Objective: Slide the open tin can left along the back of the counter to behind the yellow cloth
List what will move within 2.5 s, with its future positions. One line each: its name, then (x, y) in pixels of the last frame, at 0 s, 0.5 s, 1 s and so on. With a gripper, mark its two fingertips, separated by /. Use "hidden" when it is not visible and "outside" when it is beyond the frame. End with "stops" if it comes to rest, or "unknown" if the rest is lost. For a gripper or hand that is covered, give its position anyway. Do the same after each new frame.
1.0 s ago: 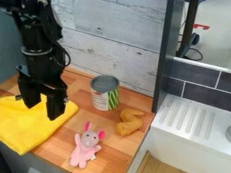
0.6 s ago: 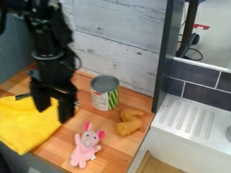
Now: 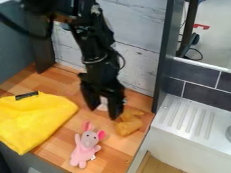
green and white tin can: (105, 93) (105, 93) (101, 92) (91, 89) (80, 85) (71, 83)
black robot gripper: (95, 108)/(115, 118) (119, 98)/(139, 105) (119, 96)/(139, 101) (100, 89)/(119, 94) (80, 79)/(99, 83) (65, 71)/(83, 74)

